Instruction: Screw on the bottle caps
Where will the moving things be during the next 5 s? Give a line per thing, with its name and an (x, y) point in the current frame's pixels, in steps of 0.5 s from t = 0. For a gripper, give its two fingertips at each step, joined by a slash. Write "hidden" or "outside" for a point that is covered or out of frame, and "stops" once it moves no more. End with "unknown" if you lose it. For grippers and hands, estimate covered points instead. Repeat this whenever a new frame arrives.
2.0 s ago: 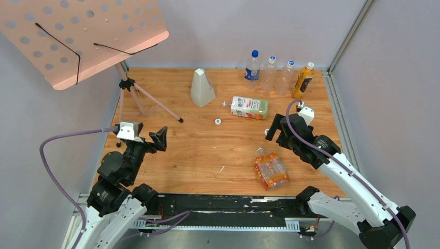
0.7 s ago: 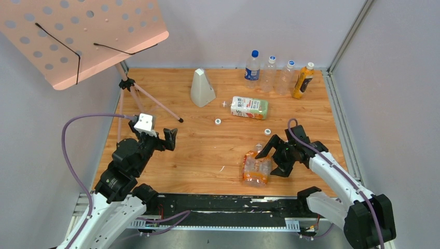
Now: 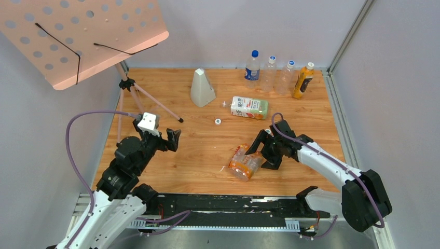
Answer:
crumpled orange-label bottle: (246, 162) (245, 161) (240, 157) (238, 148) (238, 144) (235, 142) (224, 138) (211, 135) (198, 137) (193, 142) (193, 141)
robot's left gripper: (159, 124)/(180, 130) (170, 124)/(189, 130) (194, 128)/(210, 132) (216, 138)/(230, 141) (229, 138)/(240, 142) (236, 140)/(244, 143) (230, 137)/(236, 141) (205, 130)/(212, 138) (189, 129)/(197, 139) (188, 134)/(196, 144) (187, 133)/(195, 143)
robot's right gripper: (246, 153)/(261, 165) (249, 155)/(259, 164) (250, 155)/(254, 158) (247, 145)/(250, 147) (248, 141)/(250, 142) (249, 139)/(251, 140) (249, 139)/(256, 140) (255, 123)/(272, 129) (260, 128)/(276, 133) (263, 129)/(274, 132) (266, 130)/(274, 133)

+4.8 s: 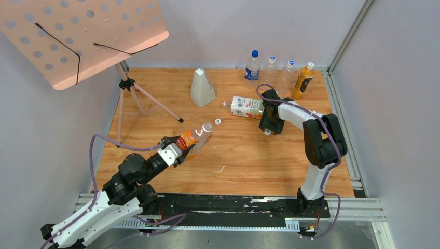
crumpled orange-label bottle: (193, 142) (194, 141) (197, 144) (206, 144) (213, 145) stops
white bottle cap: (267, 131) (268, 135) (262, 133) (252, 135) (246, 136) (243, 138) (239, 140) (236, 142) (236, 143) (236, 141) (234, 137)
robot's left gripper: (188, 134)/(196, 143) (187, 132)/(195, 141) (192, 138)/(198, 148) (203, 142)/(207, 153) (212, 138)/(214, 149) (213, 139)/(214, 151) (213, 140)/(214, 152) (213, 140)/(214, 152) (213, 140)/(213, 152) (214, 140)/(215, 151) (214, 138)/(214, 148)
robot's right gripper: (265, 130)/(275, 133) (266, 132)/(272, 134) (260, 131)/(266, 132) (250, 127)/(255, 125) (245, 139)/(247, 134) (242, 141)/(243, 135) (238, 143)/(239, 137) (236, 144)/(236, 138) (236, 146)/(236, 139) (236, 144)/(236, 137) (235, 141)/(233, 133)

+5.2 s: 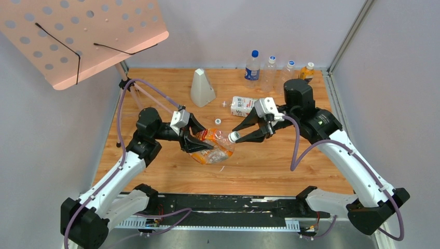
crumpled orange-label bottle: (212, 146) (212, 144) (209, 133) (208, 125) (211, 119) (213, 121) (216, 125) (214, 126) (213, 127) (217, 137) (218, 138)
white bottle cap: (234, 136) (234, 134) (230, 121) (228, 110) (231, 103) (234, 104) hidden hidden (232, 109) (239, 123) (240, 125)
robot's left gripper: (215, 137)/(214, 148) (217, 138)/(214, 148) (209, 126)/(211, 137) (205, 115)/(212, 124) (209, 112)/(216, 119) (211, 116)/(218, 122) (213, 120)/(221, 127) (199, 116)/(207, 123) (211, 117)/(215, 127) (218, 129)/(219, 139) (218, 129)/(218, 139)
robot's right gripper: (234, 141)/(232, 132) (235, 141)/(232, 132) (230, 129)/(228, 121) (224, 108)/(227, 104) (229, 101)/(233, 103) (231, 104)/(235, 107) (223, 111)/(234, 118) (235, 111)/(245, 111) (246, 123)/(251, 108) (245, 126)/(246, 110) (241, 127)/(240, 116)

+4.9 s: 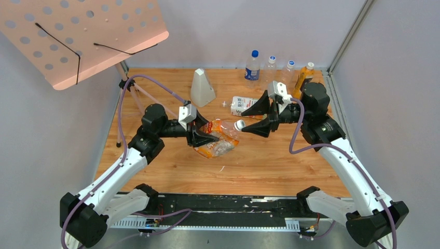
crumpled orange-label bottle: (218, 138) (217, 138) (216, 138) (215, 138) (213, 139) (206, 145) (203, 146) (201, 136) (200, 129) (193, 119) (189, 116)
white bottle cap: (240, 125) (239, 125) (238, 125) (238, 126) (238, 128) (234, 136) (229, 137) (223, 127) (221, 121) (238, 122) (241, 148)
robot's left gripper: (218, 129)/(219, 139) (218, 129)/(218, 139) (217, 129)/(218, 139) (217, 129)/(217, 139) (217, 130)/(216, 140) (211, 137)/(210, 147) (207, 138)/(206, 148) (198, 130)/(202, 140) (195, 123)/(200, 133) (189, 117)/(195, 126) (179, 114)/(187, 122)
robot's right gripper: (242, 128)/(241, 114) (240, 127)/(239, 119) (239, 128)/(238, 120) (239, 128)/(238, 121) (239, 131)/(238, 123) (235, 139)/(234, 131) (231, 141)/(230, 133) (221, 130)/(224, 125) (219, 121)/(223, 120) (233, 113)/(238, 113) (239, 145)/(244, 144)

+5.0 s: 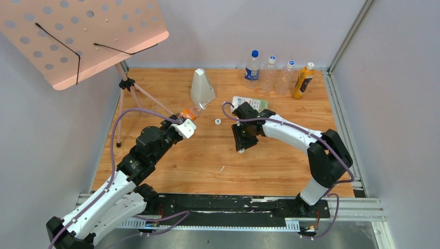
crumpled orange-label bottle: (188, 116) (188, 115) (188, 115) (188, 115) (188, 115) (189, 116) (194, 121) (199, 130) (203, 140) stops
white bottle cap: (241, 150) (241, 154) (240, 156) (240, 156) (240, 156) (240, 157) hidden (237, 128) (232, 129) (231, 135) (228, 138)
robot's left gripper: (179, 114)/(186, 122) (179, 113)/(186, 121) (179, 114)/(186, 121) (179, 114)/(186, 121) (179, 114)/(186, 121) (179, 114)/(186, 121) (183, 118)/(190, 126) (194, 123)/(197, 133) (201, 132)/(202, 143) stops
robot's right gripper: (238, 149)/(244, 148) (237, 154)/(244, 152) (237, 157)/(246, 152) (237, 156)/(242, 152) (237, 156)/(242, 152) (237, 158)/(242, 153) (237, 154)/(241, 150) (236, 130)/(238, 124) (233, 134)/(232, 126) (232, 139)/(230, 131) (230, 142)/(228, 134)

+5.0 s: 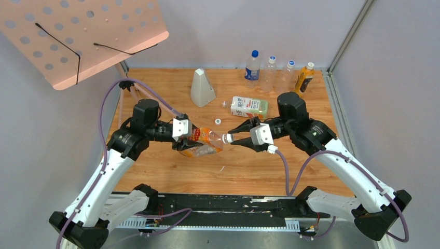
crumpled orange-label bottle: (202, 142) (201, 143) (201, 142) (202, 140) (203, 133) (201, 127) (198, 128) (196, 128) (197, 127) stops
white bottle cap: (228, 138) (227, 140) (227, 139) (226, 135) (224, 127) (222, 120) (221, 122) (221, 124) (223, 123) stops
robot's left gripper: (203, 133)/(203, 145) (203, 135)/(203, 146) (203, 136)/(203, 148) (203, 132)/(204, 144) (201, 125)/(204, 135) (198, 119)/(203, 128) (198, 122)/(202, 131) (198, 124)/(201, 132) (199, 121)/(203, 129) stops
robot's right gripper: (230, 142)/(228, 134) (229, 144)/(226, 136) (228, 145)/(225, 137) (227, 141)/(225, 133) (223, 130)/(225, 124) (220, 120)/(224, 118) (219, 122)/(223, 124) (219, 124)/(222, 128) (221, 121)/(224, 126) (222, 122)/(225, 126) (220, 118)/(224, 126)

